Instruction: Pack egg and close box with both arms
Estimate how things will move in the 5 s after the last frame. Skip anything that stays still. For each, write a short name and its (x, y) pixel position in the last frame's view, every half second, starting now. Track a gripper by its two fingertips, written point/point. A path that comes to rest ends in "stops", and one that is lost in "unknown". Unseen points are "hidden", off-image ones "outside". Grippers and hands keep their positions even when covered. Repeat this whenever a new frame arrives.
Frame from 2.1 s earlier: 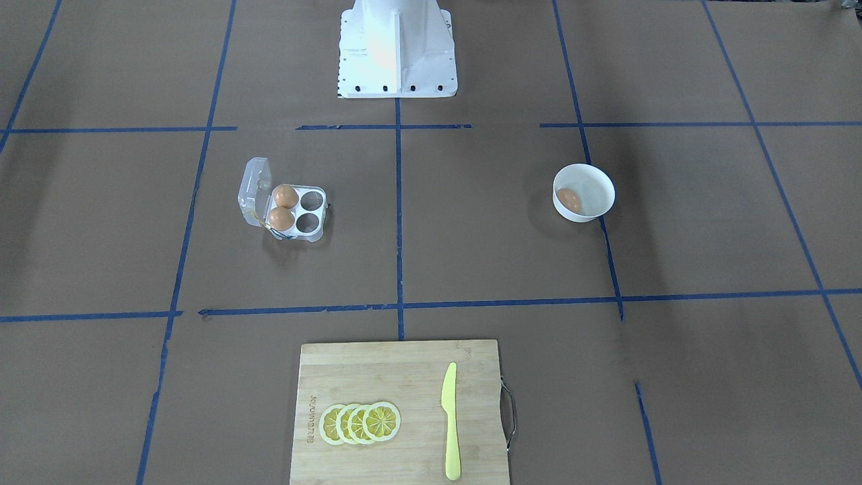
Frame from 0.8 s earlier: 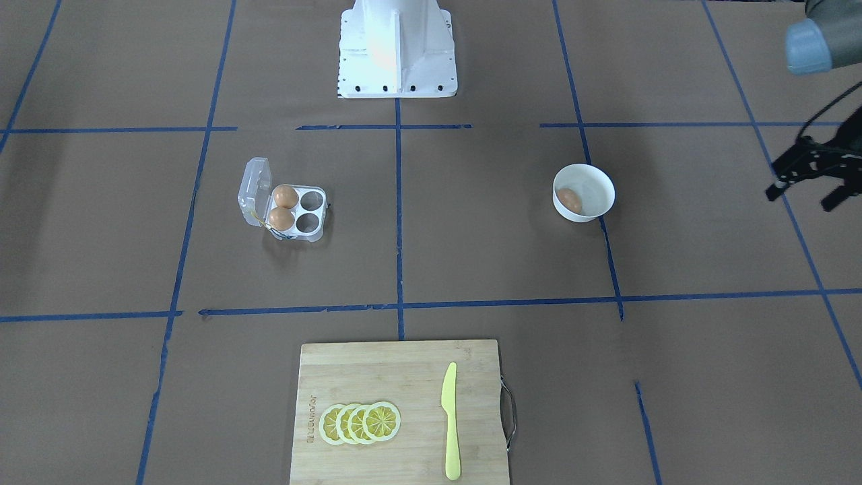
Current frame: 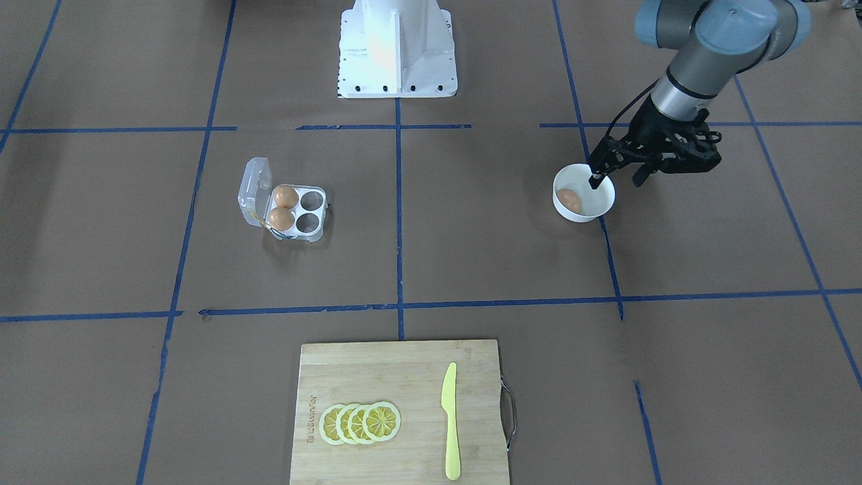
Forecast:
brown egg: (570, 201) (570, 201) (571, 201) (574, 202) (577, 203) (580, 203) (564, 199) (524, 189) (485, 178) (388, 186) (323, 195)
robot's left gripper: (633, 185)/(593, 187) (613, 192)/(576, 197) (598, 191)/(565, 196) (593, 194)/(560, 199) (592, 200)/(561, 204) (591, 203)/(566, 207) (591, 200)/(570, 203) (592, 171)/(570, 174) (498, 179)/(475, 180) (387, 189)/(364, 185) (328, 198)/(305, 192)

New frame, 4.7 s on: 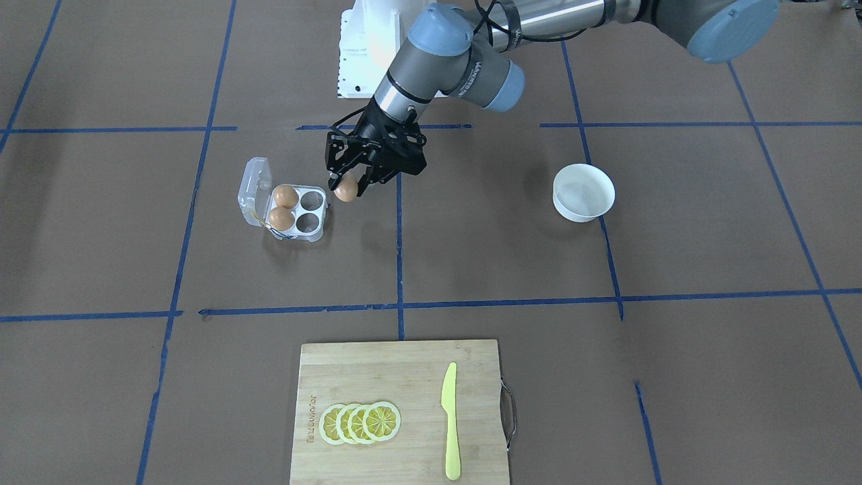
brown egg: (346, 190) (312, 199) (309, 212) (306, 224) stops
robot's left gripper: (354, 194)/(331, 188) (319, 205)/(296, 199) (320, 210)/(288, 201) (337, 207)/(290, 194) (409, 189)/(361, 181) (505, 201)/(453, 198) (615, 214)/(558, 210) (699, 224)/(639, 220) (744, 229)/(683, 224) (825, 228)/(759, 222) outside
robot's right gripper: outside outside outside outside (29, 209)/outside (144, 207)/(126, 209) (199, 180)/(199, 180) (275, 181)/(275, 181) (346, 179)/(344, 179) (311, 195)/(276, 199) (142, 220)/(85, 230)

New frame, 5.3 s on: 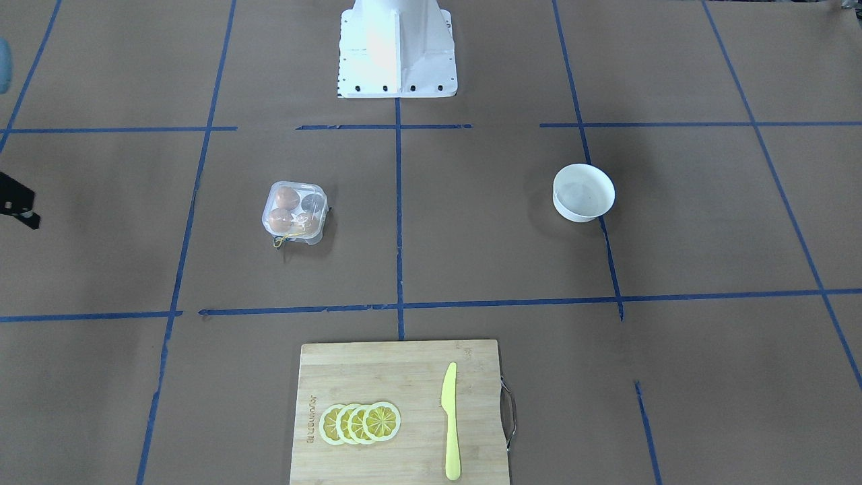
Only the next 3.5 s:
robot's right gripper: (37, 223)/outside outside outside outside stops

